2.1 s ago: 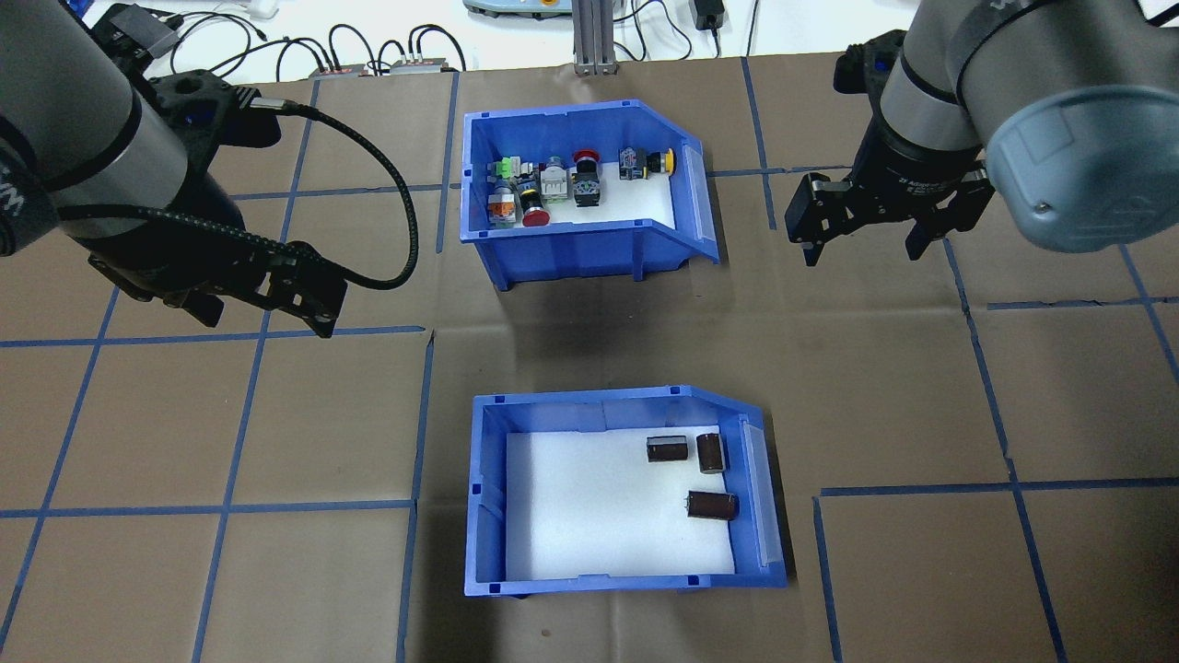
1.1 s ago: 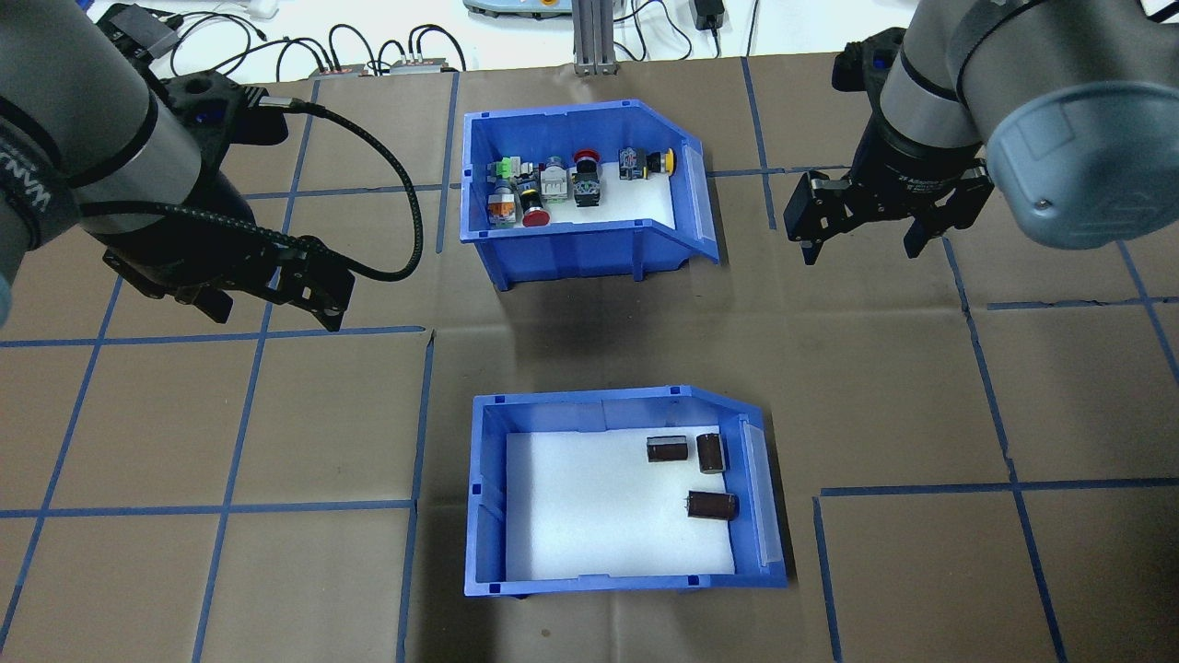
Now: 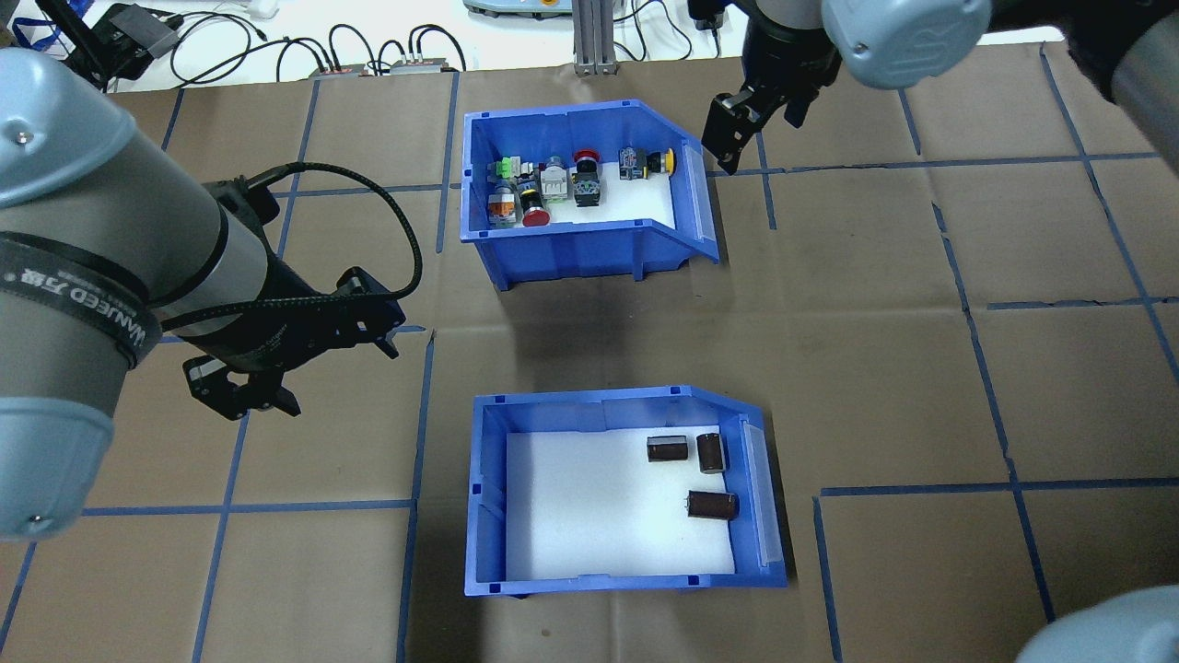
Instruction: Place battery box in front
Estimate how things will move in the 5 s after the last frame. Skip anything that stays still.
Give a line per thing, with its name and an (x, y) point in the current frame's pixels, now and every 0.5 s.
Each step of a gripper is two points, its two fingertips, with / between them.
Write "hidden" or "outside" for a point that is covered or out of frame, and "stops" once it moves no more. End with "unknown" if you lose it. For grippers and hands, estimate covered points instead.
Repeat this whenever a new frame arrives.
blue bin with black batteries: (623, 492) (623, 492) (623, 492) (623, 492) (623, 492) (623, 492) (623, 492) (624, 490) (633, 476) (574, 407) (524, 328)
blue bin with coloured push buttons: (586, 193) (586, 193) (586, 193) (586, 193) (586, 193) (586, 193) (595, 181) (654, 153) (778, 141) (882, 162) (949, 199)
robot's left gripper: (299, 406)/(387, 354) (353, 523)/(411, 435) (446, 619)/(478, 522) (509, 659)/(524, 555) (541, 651)/(548, 551) (569, 633)/(572, 549) (583, 610)/(584, 572) (590, 587)/(590, 586) (592, 567)/(592, 567) (522, 495)/(522, 495) (473, 411)/(473, 410)
robot's right gripper: (725, 168)/(786, 124) (618, 181)/(648, 119) (568, 229)/(571, 165) (548, 259)/(543, 199) (560, 256)/(557, 225) (561, 238)/(560, 234) (559, 223)/(559, 221) (626, 186)/(626, 184) (752, 170)/(751, 168) (871, 189)/(870, 187) (950, 235)/(949, 232)

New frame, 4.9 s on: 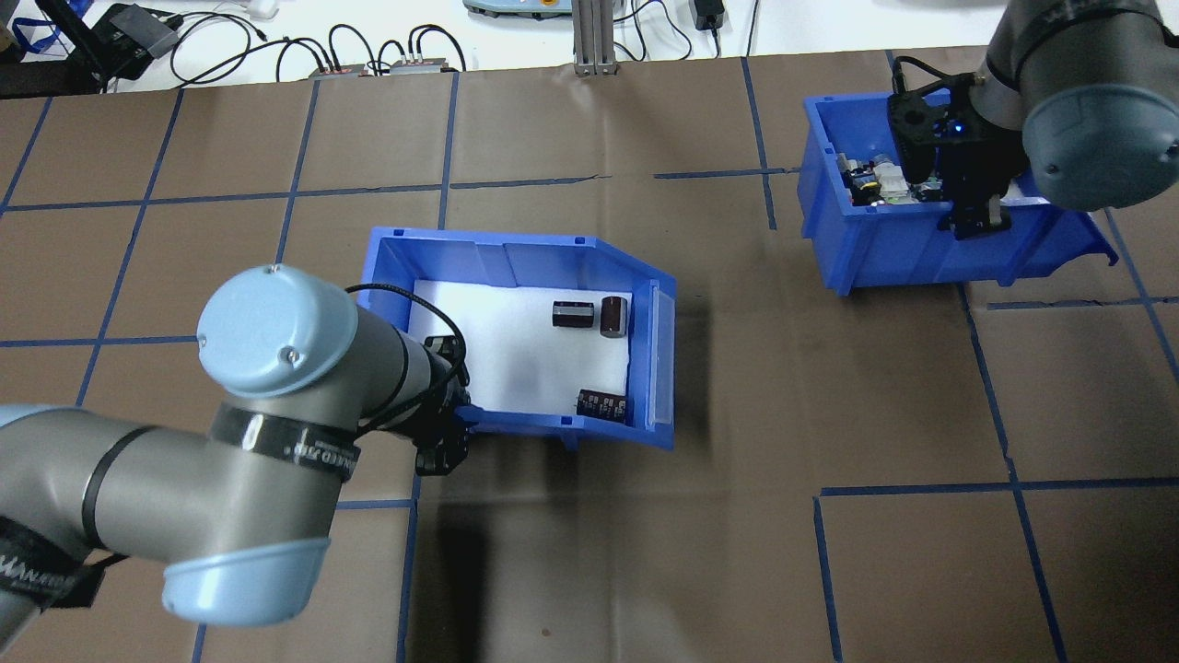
blue bin with black batteries: (519, 339) (555, 243) (598, 198) (613, 195) (602, 199) stops
blue bin with coloured push buttons: (949, 193) (947, 242) (939, 268) (934, 282) (928, 311) (901, 351) (851, 376) (786, 378) (713, 395) (677, 406) (672, 411)
robot's left gripper: (472, 424)/(472, 423) (509, 310)/(509, 307) (562, 253)/(562, 250) (577, 253)/(576, 207) (564, 247)/(564, 195) (527, 224)/(549, 165) (442, 231)/(514, 178) (371, 236)/(475, 227) (285, 264)/(392, 274) (219, 313)/(326, 321) (212, 324)/(320, 330)
robot's right gripper: (942, 227)/(942, 225) (971, 283)/(970, 280) (962, 318)/(961, 315) (957, 331)/(956, 328) (955, 367)/(954, 364) (915, 428)/(915, 424) (849, 453)/(849, 449) (767, 455)/(767, 451) (690, 473)/(690, 468) (649, 526)/(646, 442) (653, 520)/(652, 434)

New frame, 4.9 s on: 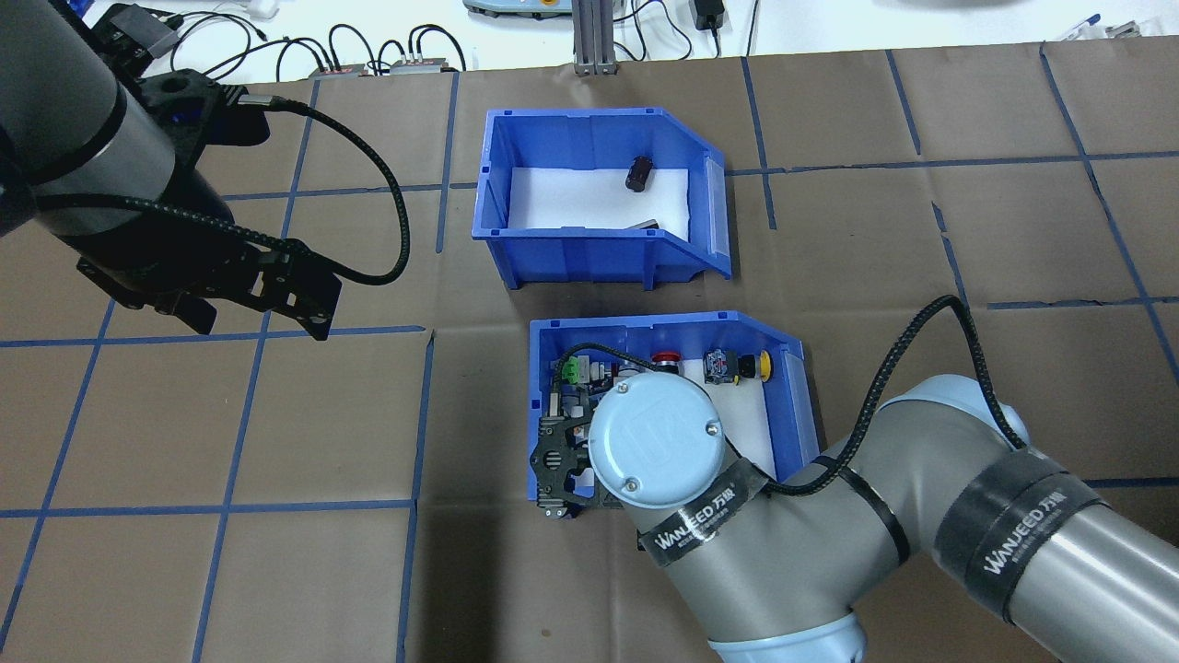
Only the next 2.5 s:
robot's right gripper: (651, 522)/(650, 436) (691, 491)/(697, 400) (772, 382)/(810, 301) (821, 276)/(912, 235) (815, 238)/(915, 226) (811, 230)/(910, 229)

